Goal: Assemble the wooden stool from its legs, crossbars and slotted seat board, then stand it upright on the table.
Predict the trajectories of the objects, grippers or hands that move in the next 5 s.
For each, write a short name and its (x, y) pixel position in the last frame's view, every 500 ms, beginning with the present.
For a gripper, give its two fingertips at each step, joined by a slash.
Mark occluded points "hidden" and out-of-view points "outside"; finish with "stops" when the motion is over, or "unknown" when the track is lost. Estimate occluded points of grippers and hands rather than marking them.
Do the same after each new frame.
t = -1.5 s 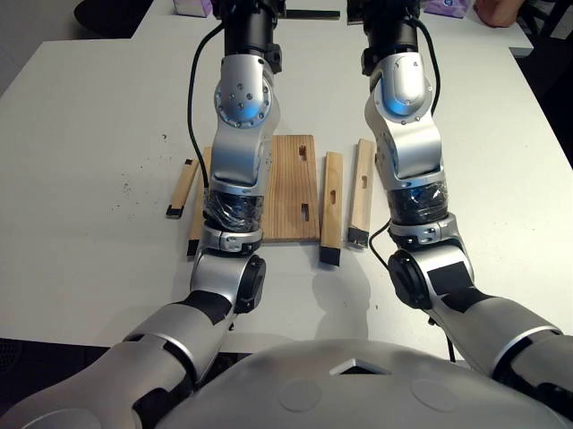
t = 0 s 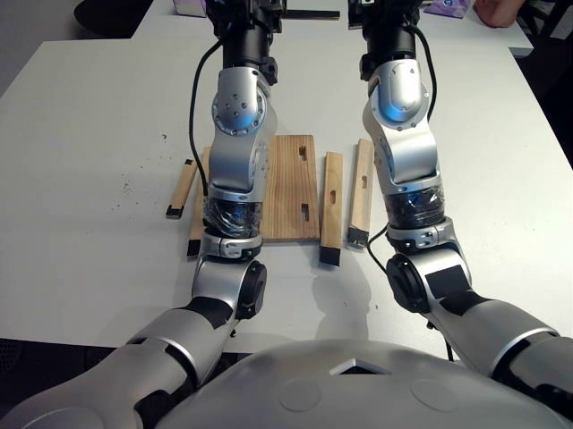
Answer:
short wooden crossbar: (184, 189) hidden hidden (184, 189) (184, 189) (184, 189) (181, 177) (263, 35) (314, 50) (323, 64) (348, 88)
left gripper: outside outside (194, 49)/(237, 51) (163, 160)/(192, 165) (162, 196)/(187, 201) (170, 198)/(189, 205) (171, 192)/(181, 197) (243, 59)/(257, 72) (275, 82)/(287, 101) (281, 100)/(293, 121) (265, 108)/(279, 125)
right gripper: outside outside (365, 0)/(424, 0) (374, 34)/(424, 31) (378, 55)/(424, 51) (376, 61)/(421, 56) (379, 64)/(423, 62) (350, 11)/(352, 13) (335, 20)/(343, 38) (331, 24)/(337, 39) (355, 57)/(353, 72)

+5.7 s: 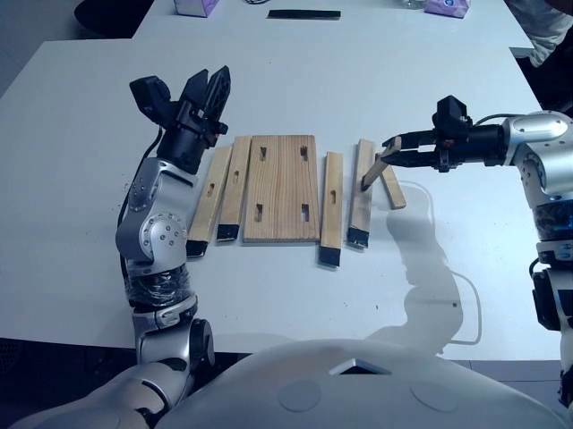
short wooden crossbar: (381, 164) (378, 158) (375, 156) (373, 160) (371, 164) (371, 164) (371, 164) (378, 164) (376, 164) (373, 164) (368, 164)
left gripper: (207, 70)/(227, 66) (220, 81)/(239, 78) (231, 90)/(249, 88) (238, 96)/(257, 95) (246, 102)/(264, 101) (238, 94)/(256, 92) (237, 91)/(254, 88) (236, 102)/(253, 99) (226, 126)/(243, 123) (228, 137)/(245, 134) (237, 138)/(254, 136)
right gripper: (382, 144)/(381, 159) (377, 139)/(375, 155) (375, 139)/(372, 155) (377, 147)/(372, 164) (379, 156)/(372, 173) (357, 59)/(345, 87) (338, 73)/(324, 96) (332, 71)/(316, 95) (368, 164)/(342, 180) (381, 202)/(350, 213) (378, 202)/(347, 210)

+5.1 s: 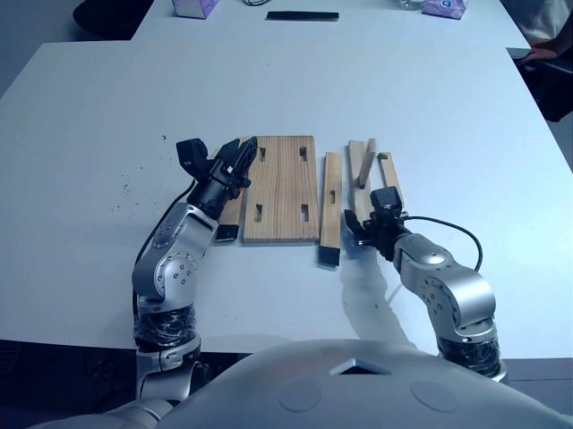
short wooden crossbar: (367, 164) (365, 164) (389, 54) hidden (361, 5) (333, 47) (305, 89) (279, 129) (272, 143) (264, 158) (265, 166)
wooden leg with black tip: (360, 194) (357, 193) (363, 87) (363, 13) (334, 47) (290, 76) (247, 105) (206, 133) (203, 149) (201, 164) (202, 168)
left gripper: (239, 139)/(256, 137) (237, 135)/(254, 132) (207, 71)/(222, 64) (263, 0)/(289, 0) (283, 3)/(306, 3) (264, 42)/(283, 51) (245, 81)/(260, 98) (227, 119)/(238, 144) (223, 134)/(230, 159) (218, 149)/(222, 174) (220, 153)/(224, 180)
right gripper: (377, 202)/(346, 209) (377, 209)/(354, 215) (381, 117)/(359, 121) (384, 29)/(365, 42) (377, 74)/(362, 99) (385, 84)/(369, 107) (392, 94)/(376, 114) (400, 103)/(383, 121) (408, 103)/(391, 119) (417, 103)/(399, 116) (414, 105)/(397, 117)

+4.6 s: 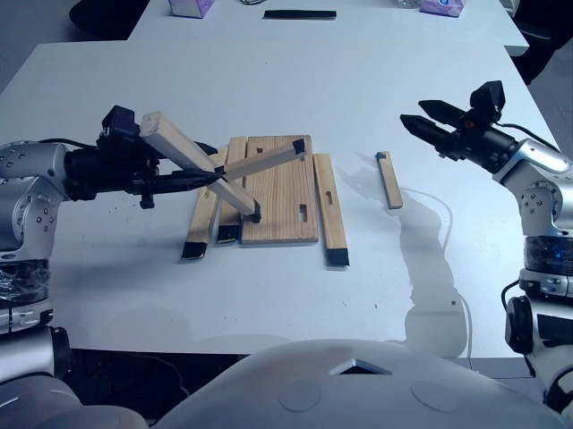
short wooden crossbar: (263, 160) (265, 166) (268, 171) (269, 170) (268, 178) (275, 168) (278, 176) stops
wooden leg with black tip: (201, 166) (203, 168) (205, 171) (206, 169) (205, 176) (217, 164) (220, 175) stops
left gripper: (218, 151)/(221, 176) (221, 153)/(224, 180) (224, 156)/(227, 183) (227, 155)/(229, 181) (225, 163)/(227, 188) (237, 154)/(240, 180) (242, 170)/(248, 200) (213, 175)/(231, 195) (193, 193)/(223, 201) outside outside
right gripper: (418, 103)/(400, 116) (414, 104)/(396, 117) (414, 104)/(396, 116) (412, 109)/(394, 122) (411, 114)/(393, 126) (394, 133)/(377, 145) (389, 143)/(372, 153) (391, 154)/(374, 162) (399, 163)/(381, 169) (393, 128)/(374, 132) (376, 64)/(358, 66)

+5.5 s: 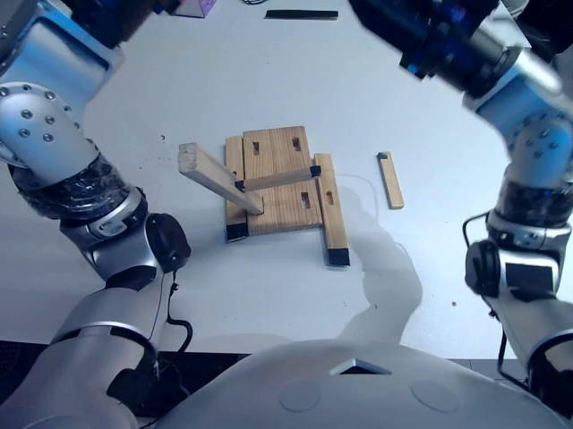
wooden leg with black tip: hidden (279, 17) (325, 44) (329, 49) (394, 63) (360, 143) (352, 150) (357, 153) (364, 155) (365, 153) (362, 150)
left gripper: outside (258, 19)/(283, 58) (282, 73)/(302, 112) (287, 80)/(306, 117) (145, 24)/(174, 30) (116, 56)/(137, 45) (132, 67)/(152, 57) (138, 90)/(156, 79) (141, 111)/(159, 99) (146, 125)/(162, 112) (152, 145)/(167, 130)
right gripper: (360, 0)/(342, 0) outside outside outside (387, 19)/(374, 46) (349, 105)/(345, 132) (346, 120)/(344, 144) (353, 127)/(353, 152) (360, 131)/(361, 156) (358, 129)/(360, 154) (351, 127)/(355, 152)

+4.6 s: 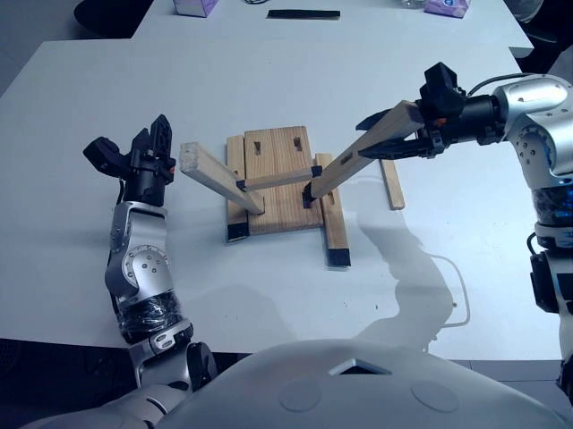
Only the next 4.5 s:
short wooden crossbar: (279, 179) (279, 179) (279, 179) (272, 176) (266, 170) (262, 163) (274, 167) (269, 173) (270, 166) (287, 161)
wooden leg with black tip: (220, 179) (220, 179) (220, 179) (213, 174) (208, 167) (206, 159) (218, 161) (211, 166) (214, 156) (235, 148)
wooden leg with black tip: (364, 151) (361, 150) (354, 148) (343, 148) (331, 147) (317, 145) (327, 153) (322, 159) (320, 154) (337, 150)
wooden leg with black tip: (235, 189) (235, 189) (235, 189) (230, 189) (226, 189) stops
wooden leg with black tip: (332, 210) (332, 210) (332, 210) (332, 210) (332, 210) (332, 210) (335, 211) (343, 214) stops
slotted wooden seat board: (280, 181) (280, 181) (280, 181) (274, 177) (270, 173) (266, 167) (278, 172) (276, 174) (277, 171) (291, 167)
left gripper: (147, 128)/(163, 114) (153, 149)/(167, 134) (156, 151)/(170, 136) (161, 154)/(178, 146) (170, 156)/(189, 152) (183, 158)/(203, 154) (194, 148)/(217, 143) (177, 123)/(204, 115) (177, 142)/(209, 142) (202, 136)/(221, 136)
right gripper: (355, 128)/(358, 153) (350, 127)/(354, 152) (342, 126)/(346, 150) (332, 125)/(335, 149) (318, 126)/(321, 150) (301, 128)/(305, 152) (311, 137)/(314, 161) (305, 143)/(309, 167) (304, 137)/(305, 162) (321, 132)/(321, 157)

